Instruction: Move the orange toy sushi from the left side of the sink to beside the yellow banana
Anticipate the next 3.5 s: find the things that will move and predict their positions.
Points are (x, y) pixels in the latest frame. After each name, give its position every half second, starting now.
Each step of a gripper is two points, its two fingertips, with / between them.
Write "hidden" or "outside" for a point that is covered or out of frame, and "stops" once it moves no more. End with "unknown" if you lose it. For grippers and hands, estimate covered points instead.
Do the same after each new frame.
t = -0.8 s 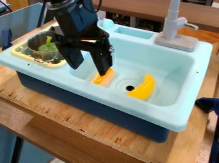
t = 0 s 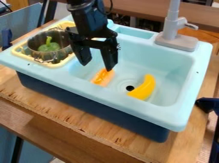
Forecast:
orange toy sushi: (103, 78) (103, 79) (104, 80) (108, 81) (108, 78) (120, 78) (134, 77) (135, 79)
black robot gripper: (85, 65)/(109, 71) (90, 72)/(111, 78) (96, 80)/(115, 87) (97, 83)/(113, 89) (98, 79)/(113, 84) (111, 77)/(127, 81) (125, 76)/(142, 79) (124, 80)/(142, 81)

